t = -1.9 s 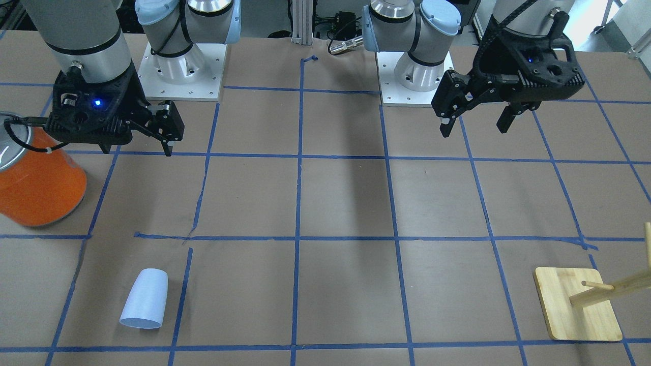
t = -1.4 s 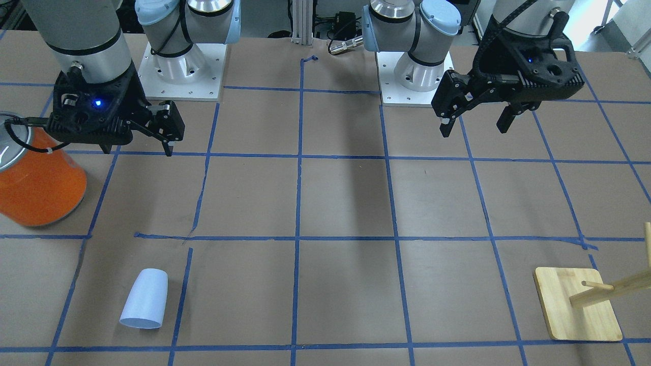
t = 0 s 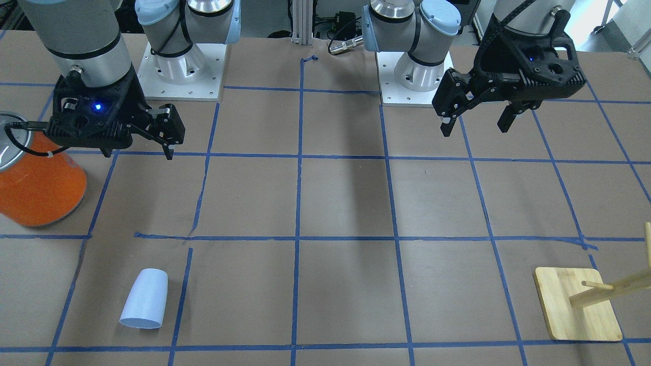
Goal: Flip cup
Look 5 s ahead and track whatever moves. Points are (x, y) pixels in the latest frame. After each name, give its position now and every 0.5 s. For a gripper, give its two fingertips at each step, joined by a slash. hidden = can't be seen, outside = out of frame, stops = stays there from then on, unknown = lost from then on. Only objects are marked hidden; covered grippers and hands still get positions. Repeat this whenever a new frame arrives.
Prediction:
light blue cup: (145, 299) (145, 299) (145, 299) (145, 299) (145, 299) (145, 299) (145, 299) (163, 300) (191, 303) (238, 288) (284, 272)
robot's left gripper: (498, 129)/(446, 133) (498, 129)/(446, 133) (498, 130)/(446, 134) (496, 129)/(445, 133) (495, 129)/(443, 132) (494, 130)/(443, 133) (493, 130)/(442, 133) (491, 137)/(441, 142) (482, 155)/(435, 162) (476, 166)/(430, 171) (472, 168)/(426, 172)
robot's right gripper: (169, 155)/(113, 153) (154, 159)/(98, 154) (137, 194)/(83, 188) (146, 258)/(97, 253) (159, 293)/(115, 289) (167, 301)/(125, 297) (170, 303)/(131, 299) (167, 305)/(132, 303) (209, 292)/(173, 306) (286, 265)/(264, 293) (324, 251)/(314, 280)

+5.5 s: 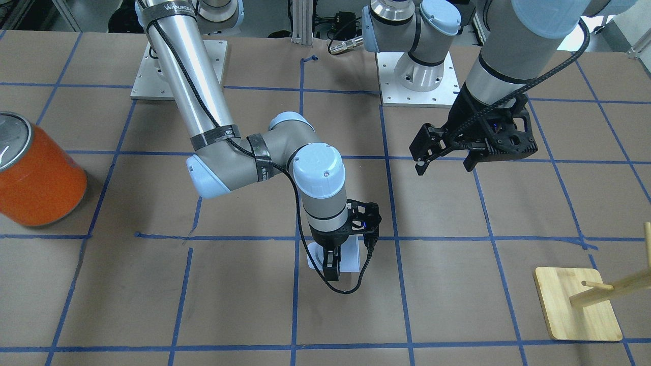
robot's left gripper: (463, 167)/(419, 171) (457, 163)/(413, 166) (451, 163)/(408, 164) (452, 163)/(409, 165) (454, 170)/(414, 171) (441, 197)/(407, 194) (417, 250)/(388, 246) (392, 267)/(369, 262) (380, 259)/(359, 253) (375, 257)/(354, 251) (366, 260)/(345, 253)
robot's right gripper: (337, 243)/(335, 272) (338, 242)/(336, 271) (341, 238)/(340, 270) (340, 233)/(335, 268) (292, 224)/(264, 255) (196, 209)/(148, 225) (143, 180)/(91, 188) (135, 176)/(81, 181) (131, 167)/(79, 159) (158, 149)/(108, 137) (160, 145)/(111, 132)

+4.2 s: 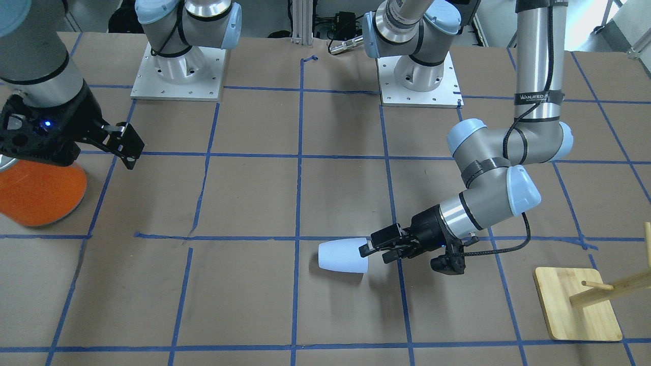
light blue cup: (344, 255) (344, 255) (344, 255) (342, 256) (340, 258) (351, 261) (362, 265) (390, 271) (450, 280) (468, 285) (468, 289)
robot's left gripper: (378, 257)/(357, 251) (373, 257)/(352, 251) (362, 259)/(341, 251) (354, 259)/(336, 252) (346, 260)/(340, 257) (342, 257)/(341, 257) (350, 260)/(348, 259) (388, 272)/(386, 273) (446, 280)/(443, 280) (466, 298)/(463, 298) (464, 306)/(461, 306)
robot's right gripper: (136, 159)/(84, 149) (160, 146)/(111, 133) (160, 145)/(111, 132) (161, 146)/(112, 133) stops

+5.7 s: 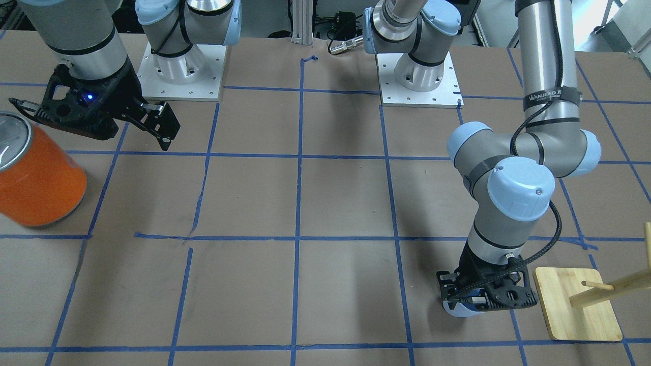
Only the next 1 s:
robot's left gripper: (475, 302)/(453, 304) (500, 244)/(452, 249) (496, 139)/(445, 142)

